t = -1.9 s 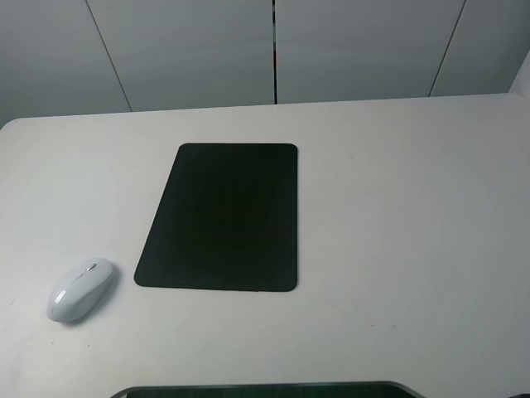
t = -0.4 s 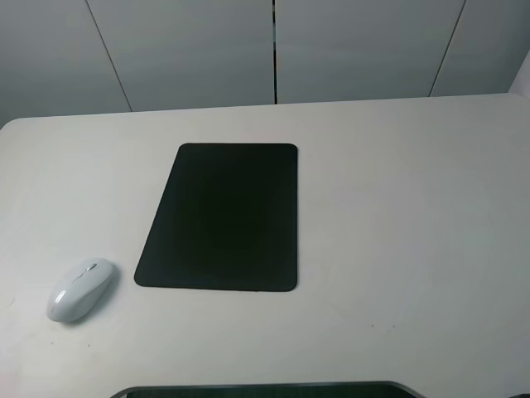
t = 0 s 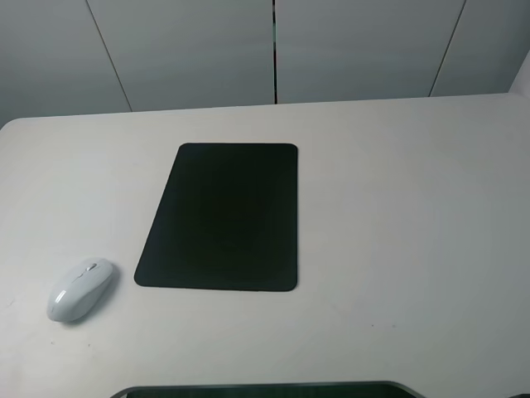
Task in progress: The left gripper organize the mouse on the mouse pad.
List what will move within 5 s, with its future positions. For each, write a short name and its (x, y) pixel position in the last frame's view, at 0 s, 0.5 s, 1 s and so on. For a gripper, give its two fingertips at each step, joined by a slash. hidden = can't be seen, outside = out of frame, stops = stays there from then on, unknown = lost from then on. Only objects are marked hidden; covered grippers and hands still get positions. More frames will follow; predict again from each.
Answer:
left gripper: outside outside outside (3, 237)/(30, 246) (17, 255)/(65, 267) (33, 268)/(77, 282) (45, 277)/(87, 292) (51, 283)/(94, 300) (56, 281)/(100, 298) (58, 283)/(103, 301) (60, 283)/(105, 301)

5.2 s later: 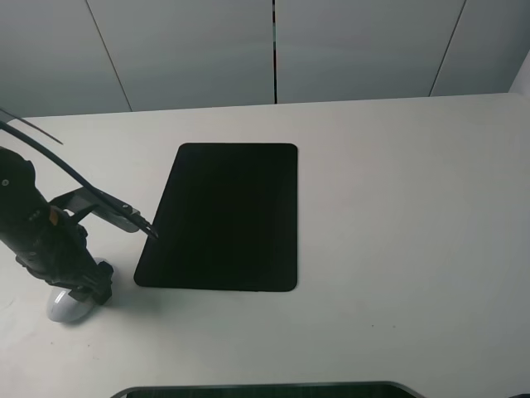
white computer mouse: (80, 290) (78, 291) (78, 291) (76, 253) (73, 216) (113, 190) (166, 169) (198, 171) (218, 175) (219, 182) (219, 184)
left gripper: (61, 284)/(106, 301) (68, 285)/(102, 300) (69, 285)/(102, 300) (62, 249)/(102, 258) (55, 213)/(103, 215) (93, 190)/(140, 189) (147, 171)/(188, 169) (178, 172)/(218, 171) (198, 177)/(237, 176) (200, 184)/(238, 182) (200, 186)/(238, 184)

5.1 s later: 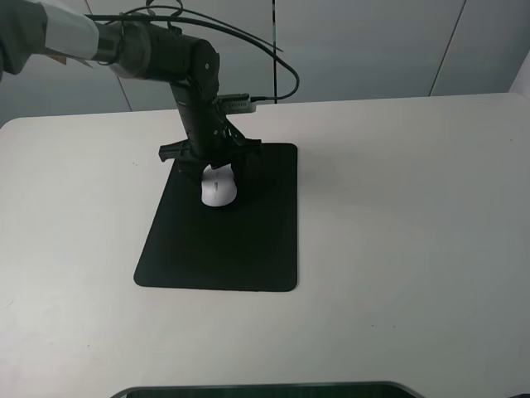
left gripper: (200, 187)/(238, 184) (195, 174)/(237, 172) (191, 162)/(236, 160) (182, 132)/(232, 133) (156, 77)/(213, 83) (84, 34)/(148, 41) (0, 66)/(51, 75) outside outside outside outside

